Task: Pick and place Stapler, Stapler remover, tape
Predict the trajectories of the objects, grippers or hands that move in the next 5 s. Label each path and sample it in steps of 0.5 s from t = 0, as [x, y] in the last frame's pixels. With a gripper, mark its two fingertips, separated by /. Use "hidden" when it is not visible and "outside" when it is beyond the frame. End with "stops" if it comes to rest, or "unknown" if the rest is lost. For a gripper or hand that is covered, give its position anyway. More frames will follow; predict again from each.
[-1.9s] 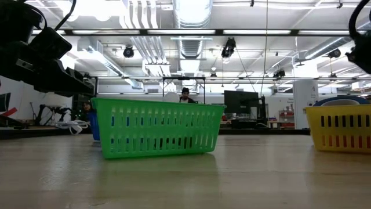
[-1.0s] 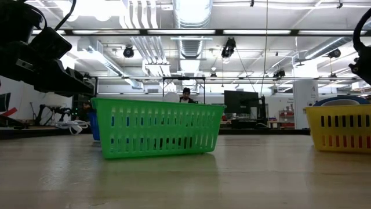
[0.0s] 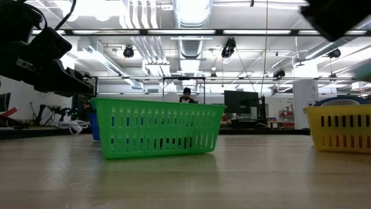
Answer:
teal staple remover: [366, 72] [257, 62] [176, 63] [176, 95] hidden hidden hidden hidden hidden hidden hidden
robot's right gripper: outside [242, 49]/[242, 49] [188, 62]/[188, 62] [188, 90]/[188, 91] [182, 80]/[190, 88] [225, 42]/[232, 57] [335, 16]/[326, 36] outside outside outside outside

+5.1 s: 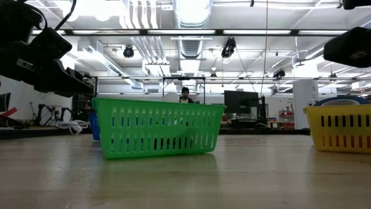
mint green stapler: hidden hidden hidden [305, 82] [227, 57] [199, 64] [187, 81] hidden hidden hidden hidden
robot's left gripper: [91, 92]/[90, 91] [91, 92]/[90, 91] [91, 92]/[90, 91] [91, 92]/[90, 91] [91, 92]/[90, 91] [91, 92]/[90, 91] [91, 92]/[90, 91] [91, 91]/[90, 91] [95, 41]/[94, 38] [97, 28]/[96, 25] [97, 28]/[97, 25]
robot's right gripper: outside outside outside [339, 71]/[339, 71] [218, 36]/[218, 36] [184, 48]/[184, 49] [181, 68]/[181, 68] [178, 69]/[179, 74] [166, 26]/[167, 28] [204, 18]/[204, 18] [264, 34]/[264, 34]

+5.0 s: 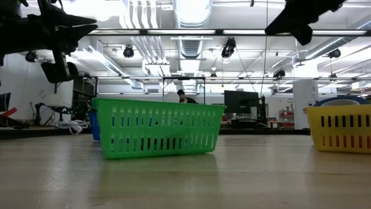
small light green box: hidden hidden hidden hidden hidden hidden hidden [2, 147] [3, 138] [20, 99] [108, 90]
robot's left gripper: [97, 28]/[97, 25] [97, 33]/[97, 30] [92, 57]/[94, 47] [73, 47]/[72, 23] [27, 82]/[34, 49] outside/[3, 83] outside outside outside [32, 96]/[36, 94] [114, 87]/[117, 85]
robot's right gripper: [264, 34]/[264, 34] [278, 53]/[278, 53] [284, 59]/[283, 59] [284, 62]/[284, 62] stops

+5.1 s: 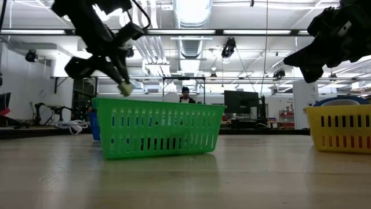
small light green box: [126, 88] [130, 97] hidden hidden hidden hidden hidden hidden hidden hidden hidden
green tape dispenser: hidden hidden hidden hidden hidden hidden hidden hidden hidden [3, 143] [50, 110]
robot's left gripper: [124, 85]/[127, 83] [129, 94]/[132, 93] [128, 96]/[133, 93] [123, 82]/[134, 70] [67, 48]/[88, 20] outside outside outside outside outside [27, 111]/[38, 107]

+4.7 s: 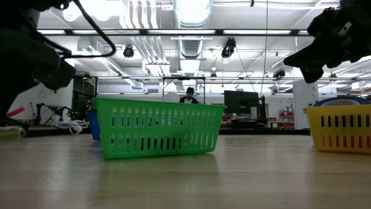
green tape dispenser: [6, 134] [79, 95] [116, 98] [138, 100] hidden hidden hidden hidden hidden hidden hidden
robot's left gripper: outside [74, 98]/[84, 94] [129, 98]/[137, 93] [135, 108]/[144, 103] [138, 97]/[155, 83] [122, 52]/[131, 23] [64, 23]/outside [16, 49]/outside outside outside outside

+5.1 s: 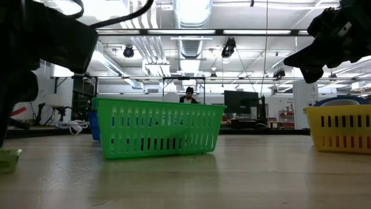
green tape dispenser: [3, 161] [73, 109] hidden hidden hidden hidden hidden [108, 89] hidden hidden hidden
robot's left gripper: outside [64, 71]/[67, 68] [125, 77]/[127, 76] [103, 74]/[116, 67] [94, 110]/[124, 101] [97, 135]/[123, 128] [101, 138]/[104, 138] [120, 86]/[124, 84] [123, 102]/[133, 97] [126, 74]/[130, 69] [83, 57]/[83, 57]

